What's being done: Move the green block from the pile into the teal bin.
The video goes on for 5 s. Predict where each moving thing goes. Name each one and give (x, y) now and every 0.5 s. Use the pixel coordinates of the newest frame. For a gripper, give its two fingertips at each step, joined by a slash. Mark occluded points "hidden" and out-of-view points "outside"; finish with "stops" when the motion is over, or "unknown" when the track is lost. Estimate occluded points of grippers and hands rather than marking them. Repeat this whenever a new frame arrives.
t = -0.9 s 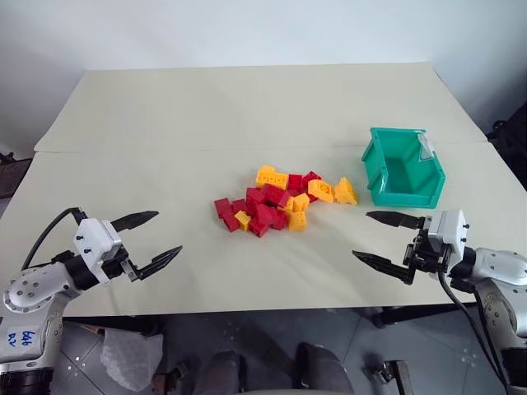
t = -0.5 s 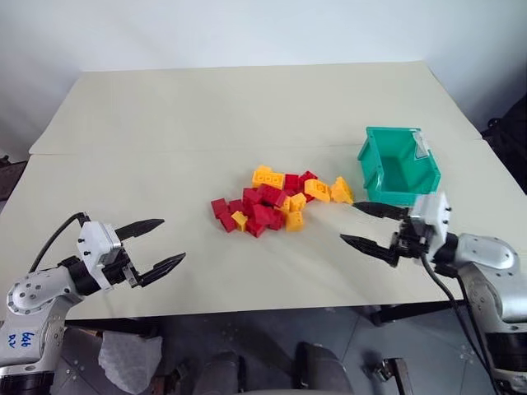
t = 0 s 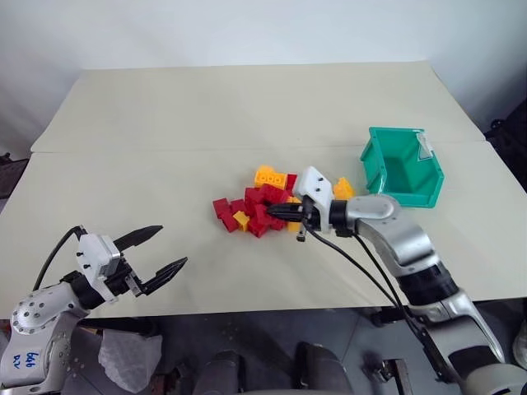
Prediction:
green block: hidden (264, 194) (264, 198) (263, 198) (263, 198) (260, 201) (254, 199) (260, 198) (260, 198) (294, 163) (376, 149)
yellow T-shaped block: (270, 178) (265, 163) (263, 160) (263, 160) (263, 160) (263, 160) (257, 160) (263, 159) stops
long red block: (274, 194) (265, 178) (264, 175) (264, 175) (264, 175) (264, 175) (259, 175) (263, 174) stops
red square block: (263, 214) (257, 212) (257, 304) (198, 246) (183, 225) (184, 225) (178, 228) (183, 225) (183, 225) (185, 224) hidden
red square block: (258, 227) (253, 227) (246, 240) (245, 243) (245, 243) (245, 243) (240, 243) (244, 243) stops
left gripper: (163, 226)/(188, 258) (171, 218)/(197, 247) (175, 212)/(202, 243) (174, 211)/(201, 240) (177, 213)/(203, 243) (183, 215)/(208, 245) (200, 206)/(224, 238) (192, 216)/(215, 246) (190, 217)/(214, 246) (194, 209)/(219, 240) (216, 195)/(238, 230)
right gripper: (268, 208)/(267, 212) (261, 184)/(261, 188) (254, 213)/(254, 217) (267, 189)/(254, 210) (262, 183)/(250, 204) (257, 170)/(249, 186) (313, 156)/(300, 172) (259, 183)/(241, 204) (260, 185)/(249, 202) (300, 152)/(287, 167) (379, 141)/(366, 150)

